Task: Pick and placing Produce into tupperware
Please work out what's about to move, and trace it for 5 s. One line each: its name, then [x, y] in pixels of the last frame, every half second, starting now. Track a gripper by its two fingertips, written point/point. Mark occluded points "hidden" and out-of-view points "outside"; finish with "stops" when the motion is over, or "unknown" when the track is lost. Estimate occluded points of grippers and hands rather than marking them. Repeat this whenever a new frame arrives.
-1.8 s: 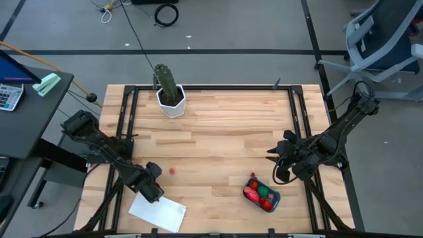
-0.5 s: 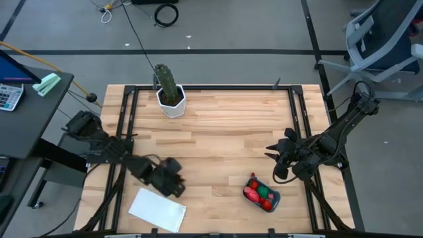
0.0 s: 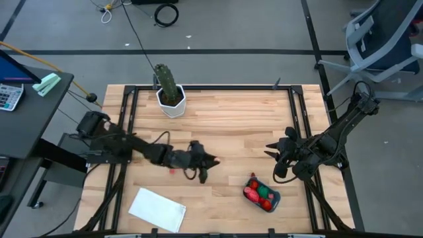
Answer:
small pink fruit: [217, 160] [256, 179] [254, 185] stops
robot's left gripper: [218, 160]/[219, 163] [258, 177]/[258, 182] [256, 179]/[256, 186] [235, 163]/[238, 170] [197, 162]/[198, 164] [159, 154]/[161, 156] [165, 166]/[170, 173] [168, 167]/[174, 175] [171, 168]/[177, 176] [173, 164]/[179, 171] [172, 168]/[177, 174]

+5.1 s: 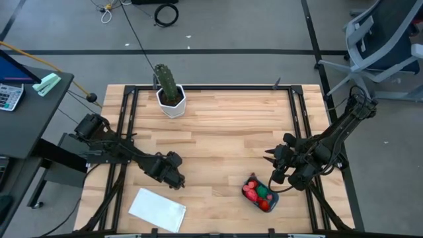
dark tupperware container: [260, 195] [260, 195] [260, 195] [260, 195] [260, 195] [260, 195] [260, 195] [259, 194] [245, 187] [227, 177] [223, 175]
small pink fruit: [251, 184] [251, 184] [251, 184] hidden hidden hidden hidden [251, 184] [237, 178] [219, 169] hidden
small pink fruit: hidden hidden [244, 175] [261, 187] [259, 187] [258, 184] [258, 184] [258, 184] [244, 177] [225, 168] hidden
robot's left gripper: [172, 168]/[177, 173] [207, 171]/[207, 173] [227, 163]/[228, 165] [260, 185]/[261, 188] [259, 185]/[259, 191] [260, 179]/[261, 188] [255, 153]/[256, 156] [254, 147]/[254, 147] [250, 138]/[250, 138] [237, 132]/[238, 133] [226, 135]/[226, 136]
robot's right gripper: [263, 156]/[265, 151] [263, 156]/[265, 151] [262, 152]/[265, 147] [262, 151]/[264, 146] [262, 152]/[265, 147] [270, 169]/[271, 168] [283, 210]/[283, 210] [277, 208]/[277, 208] [264, 192]/[264, 192] [243, 180]/[243, 180] [255, 187]/[255, 186]

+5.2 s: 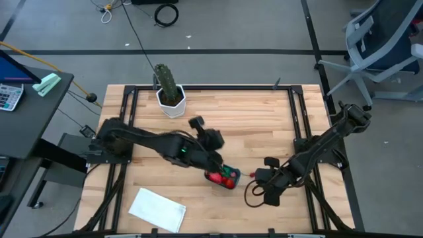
small red strawberry: [252, 175] hidden hidden hidden hidden hidden hidden [224, 179] stops
robot's left gripper: [220, 131]/[220, 132] [180, 117]/[181, 119] [171, 125]/[175, 132] [170, 127]/[175, 134] [170, 127]/[175, 134] [171, 127]/[175, 133] [172, 128]/[176, 134] [172, 128]/[176, 134] [152, 122]/[154, 127] [149, 119]/[150, 123] [168, 138]/[169, 141]
robot's right gripper: [260, 187]/[260, 183] [256, 185]/[256, 176] [252, 180]/[252, 170] [253, 178]/[254, 169] [253, 176]/[253, 174] [250, 171]/[250, 170] [230, 179]/[229, 177] [235, 178]/[233, 170] [278, 145]/[278, 137] [279, 164]/[277, 156] [287, 156]/[283, 148]

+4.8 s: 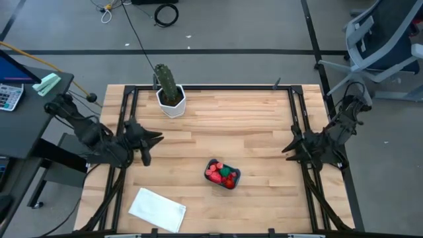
robot's left gripper: [162, 134]/[164, 137] [167, 139]/[166, 143] [159, 135]/[158, 139] [164, 143]/[163, 146] [167, 147]/[166, 150] [167, 148]/[167, 152] [167, 151]/[166, 154] [167, 151]/[166, 154] [165, 147]/[165, 150] [162, 129]/[162, 132] [162, 129]/[162, 131]
robot's right gripper: [285, 161]/[281, 153] [286, 153]/[283, 145] [288, 146]/[285, 139] [279, 152]/[277, 145] [271, 154]/[270, 147] [282, 177]/[277, 170] stops

